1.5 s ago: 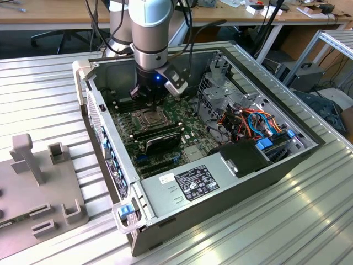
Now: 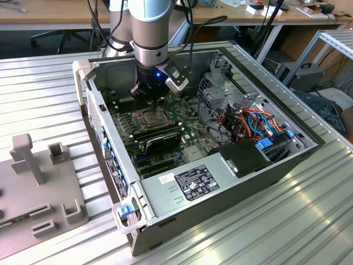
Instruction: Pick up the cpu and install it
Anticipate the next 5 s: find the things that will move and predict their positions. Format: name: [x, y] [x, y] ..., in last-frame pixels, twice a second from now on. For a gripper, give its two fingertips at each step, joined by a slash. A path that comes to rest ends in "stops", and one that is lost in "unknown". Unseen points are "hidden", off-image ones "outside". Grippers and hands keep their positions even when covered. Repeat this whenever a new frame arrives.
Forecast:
gripper: [154, 107]/[154, 107] [154, 106]/[154, 106] [155, 103]/[154, 103] [153, 103]/[153, 104] [149, 104]/[149, 104] [148, 104]/[148, 104] [148, 102]/[148, 102] [146, 102]/[146, 102] stops

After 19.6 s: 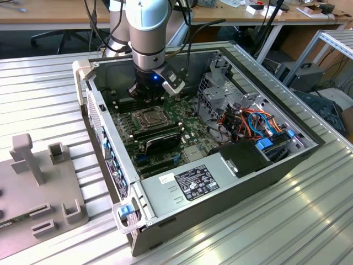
gripper: [152, 104]/[152, 104] [152, 103]/[152, 104] [152, 101]/[152, 101] [151, 101]/[151, 101] [148, 101]/[148, 101] [148, 100]/[148, 100] [143, 101]/[143, 101] stops

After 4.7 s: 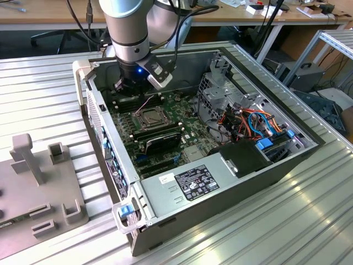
gripper: [142, 100]/[142, 100] [143, 100]/[142, 100] [143, 100]/[143, 100] [144, 100]/[144, 100] [145, 101]/[145, 101] [145, 103]/[145, 103] [147, 104]/[147, 104] [148, 105]/[148, 105] [148, 105]/[148, 105] [148, 105]/[148, 105] [143, 106]/[143, 106]

